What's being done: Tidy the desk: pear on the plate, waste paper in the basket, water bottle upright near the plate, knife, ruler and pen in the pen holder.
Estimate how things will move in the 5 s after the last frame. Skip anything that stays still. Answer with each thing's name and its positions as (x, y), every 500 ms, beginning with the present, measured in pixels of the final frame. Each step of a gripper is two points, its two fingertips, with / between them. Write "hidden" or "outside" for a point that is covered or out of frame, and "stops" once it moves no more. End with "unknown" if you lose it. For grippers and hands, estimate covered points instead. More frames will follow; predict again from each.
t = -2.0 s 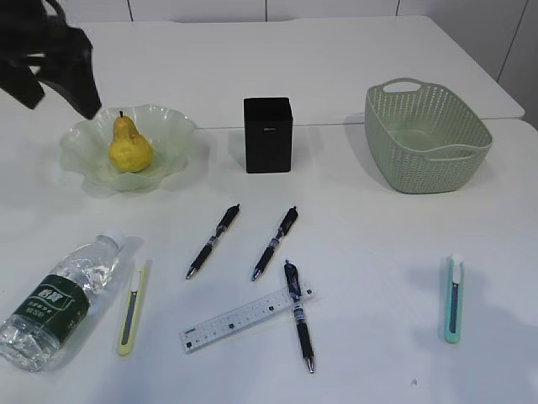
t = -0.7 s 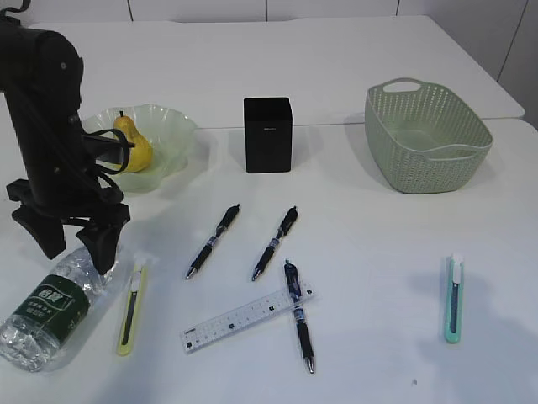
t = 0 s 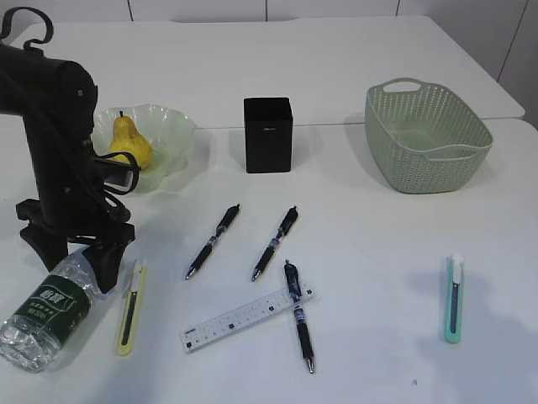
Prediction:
clear water bottle with green label: (61, 302) (61, 303) (56, 273) (46, 221) (34, 164) (38, 157) (51, 181) (58, 186) (66, 179) (63, 179) (57, 179)
robot's left gripper: (62, 273)/(105, 285) (69, 280)/(95, 287) (71, 267)/(96, 273) (11, 166)/(41, 170) outside/(22, 133) (18, 123)/(47, 124) (42, 168)/(69, 169) (48, 162)/(75, 164) (55, 163)/(81, 164) (48, 163)/(84, 165) (25, 129)/(67, 129)

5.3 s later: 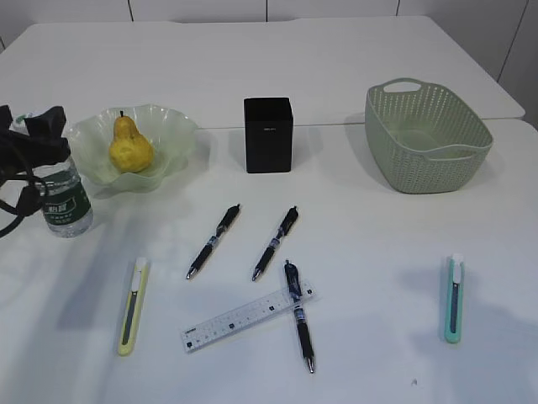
robot's left gripper: (17, 115)/(60, 115) outside/(35, 72) outside outside outside outside stops
robot's right gripper: outside outside outside outside (519, 227)/outside (479, 221)/(510, 233) (445, 252)/(476, 263) (446, 269)/(476, 278) (438, 272)/(467, 281) (442, 277)/(471, 285) (444, 277)/(473, 285)

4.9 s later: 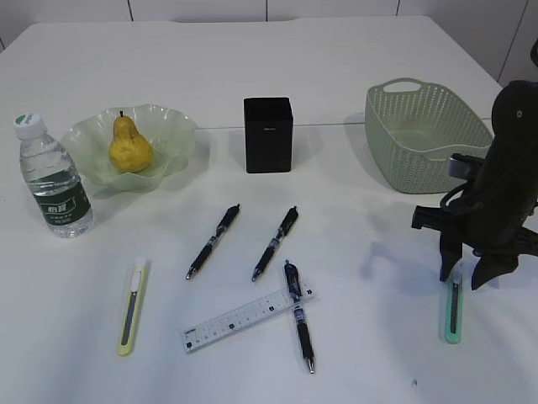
teal utility knife: (454, 299) (454, 299) (454, 299) (454, 299) (454, 299) (456, 299) (462, 302) (457, 286) (403, 190) (348, 93) (310, 46)
robot's right gripper: (444, 277)/(473, 285) (444, 283)/(474, 291) (444, 286)/(474, 294) (444, 291)/(473, 298) (444, 290)/(473, 297) (449, 290)/(466, 294) (452, 293)/(467, 297) (450, 292)/(464, 293) (376, 200)/(388, 201) (331, 69)/(342, 69) (297, 34)/(307, 33)

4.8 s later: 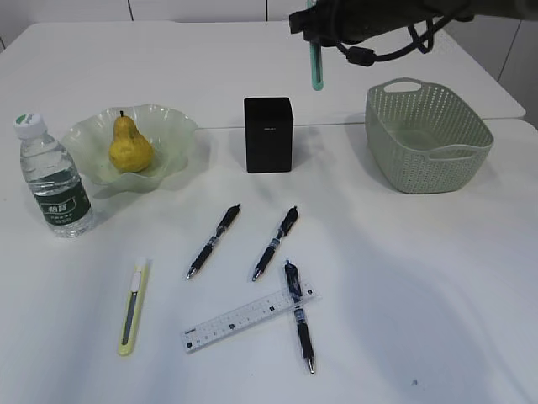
teal utility knife: (315, 45) (302, 49) (288, 52) (275, 66) (271, 79) (265, 97) (256, 124) stops
robot's left gripper: outside outside outside outside outside outside outside outside outside outside/(32, 173) (68, 238)/(109, 239)
robot's right gripper: (308, 36)/(318, 35) (296, 43)/(306, 42) (285, 48)/(295, 47) (268, 65)/(277, 65) (267, 73)/(276, 72) (261, 91)/(275, 89) (253, 111)/(272, 108) (255, 68)/(277, 62) (314, 101)/(340, 97) (366, 80)/(396, 73) (416, 169)/(447, 160)

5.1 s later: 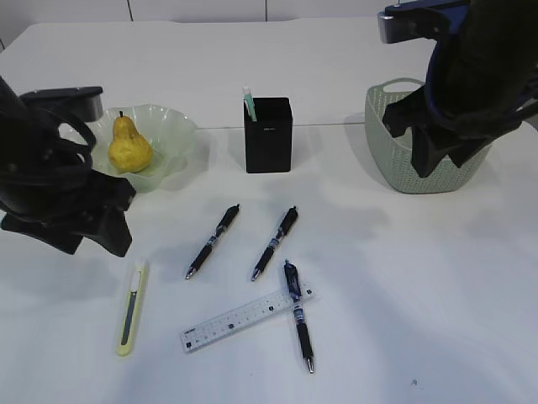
robot's left gripper: (79, 245)/(120, 245) (116, 262)/(153, 261) (121, 276)/(157, 275) (125, 278)/(158, 276) (116, 275)/(149, 272) (115, 287)/(148, 285) (111, 297)/(143, 295) (114, 300)/(135, 300) (120, 302)/(140, 300) (121, 308)/(142, 306) (125, 306)/(138, 306)

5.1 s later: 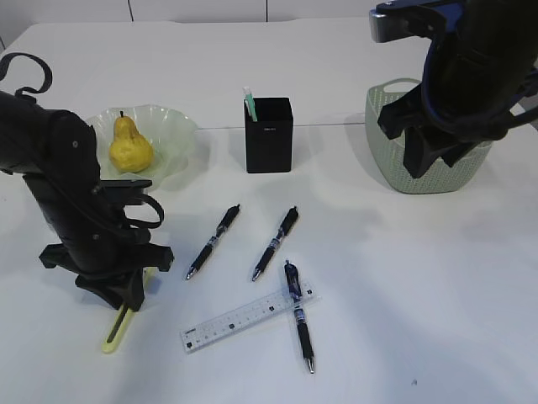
yellow utility knife: (129, 306) (126, 306) (152, 233) (193, 139) (221, 93) (246, 58) (266, 36) (268, 55) (261, 68) (258, 80) (258, 91)
robot's left gripper: (126, 307)/(135, 307) (125, 305)/(132, 305) (147, 236)/(154, 236) (187, 137)/(193, 137) (236, 45)/(242, 46) (256, 49)/(262, 49) (261, 37)/(267, 37) (265, 59)/(271, 59) (259, 68)/(265, 68) (257, 80)/(262, 80) (257, 92)/(263, 92)
robot's right gripper: (417, 169)/(448, 159) (417, 169)/(448, 159) (417, 169)/(448, 158) (410, 161)/(440, 151) (394, 138)/(423, 128) (392, 134)/(420, 123) (391, 133)/(420, 122) (390, 131)/(419, 121) (390, 129)/(418, 119) (388, 126)/(416, 116) (387, 125)/(416, 115)

